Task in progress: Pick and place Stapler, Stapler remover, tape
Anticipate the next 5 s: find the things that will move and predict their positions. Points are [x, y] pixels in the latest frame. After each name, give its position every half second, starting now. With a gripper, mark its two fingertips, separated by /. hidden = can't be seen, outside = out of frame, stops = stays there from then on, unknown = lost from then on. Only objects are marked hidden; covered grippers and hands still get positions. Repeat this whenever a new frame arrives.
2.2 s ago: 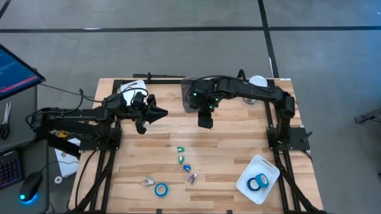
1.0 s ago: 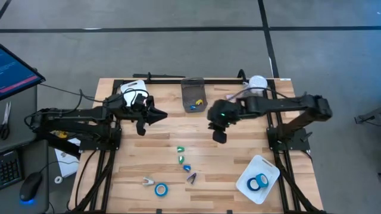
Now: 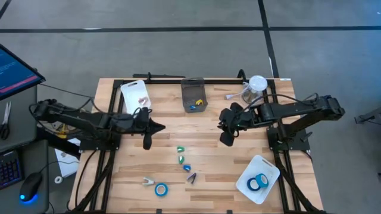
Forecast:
robot's left gripper: [165, 127]/[166, 128] [156, 142]/[156, 142] [157, 152]/[157, 152] [150, 173]/[150, 173] [148, 183]/[148, 183] [153, 181]/[153, 182] [153, 179]/[154, 184] [147, 179]/[148, 186] [150, 176]/[151, 185] [149, 176]/[150, 185] [150, 179]/[150, 187]
robot's right gripper: [218, 127]/[219, 124] [219, 125]/[220, 123] [219, 124]/[220, 122] [219, 124]/[220, 121] [220, 117]/[221, 115] [220, 114]/[221, 111] stops

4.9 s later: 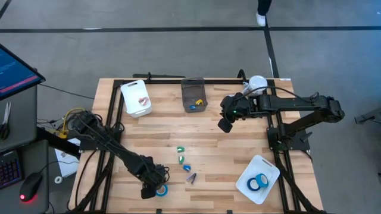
robot's left gripper: [150, 179]/[150, 187] [151, 179]/[152, 186] [151, 180]/[152, 185] [151, 180]/[152, 185] [152, 180]/[152, 184] [152, 179]/[153, 183] [154, 163]/[155, 167] [156, 131]/[158, 134] [154, 112]/[156, 115] [143, 93]/[145, 95] [135, 86]/[137, 88]

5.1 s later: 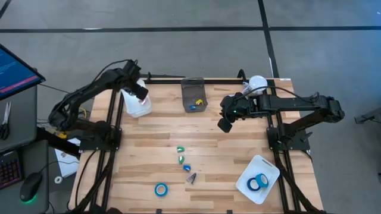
robot's left gripper: [135, 89]/[137, 90] [137, 95]/[139, 97] [138, 96]/[141, 98] [139, 90]/[143, 93] [156, 111]/[157, 114] [158, 128]/[159, 130] [155, 129]/[156, 130] stops
robot's right gripper: [220, 113]/[221, 111] [220, 113]/[221, 111] [220, 113]/[221, 111] [220, 113]/[221, 111] [220, 116]/[221, 114] [209, 135]/[209, 132] [188, 150]/[187, 147] [188, 159]/[187, 157] [187, 160]/[185, 158] [184, 162]/[181, 157] [184, 162]/[180, 157]

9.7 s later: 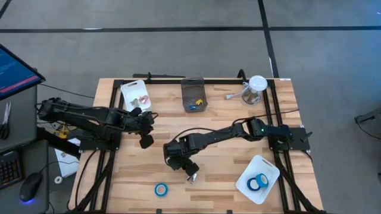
robot's right gripper: [180, 166]/[176, 161] [181, 166]/[176, 161] [181, 164]/[178, 160] [179, 163]/[177, 160] [179, 161]/[177, 158] [174, 152]/[173, 149] [180, 136]/[179, 134] [181, 121]/[180, 118] [184, 102]/[184, 99] [190, 95]/[191, 92] [194, 97]/[195, 94]

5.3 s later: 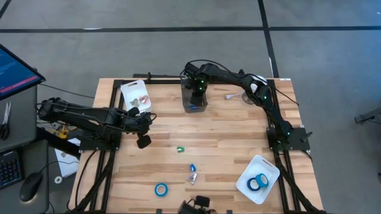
robot's left gripper: [149, 128]/[149, 129] [149, 128]/[149, 129] [148, 128]/[149, 129] [149, 127]/[149, 128] [149, 126]/[150, 127] [150, 125]/[150, 126] [158, 125]/[158, 126] [160, 125]/[161, 126] stops
robot's right gripper: [195, 98]/[196, 96] [194, 98]/[195, 92] [199, 103]/[199, 97] [190, 95]/[190, 92] [192, 103]/[192, 102] [198, 114]/[198, 114] [208, 127]/[208, 127] [205, 140]/[205, 140] [189, 153]/[189, 153] [185, 156]/[185, 156] [188, 152]/[188, 152]

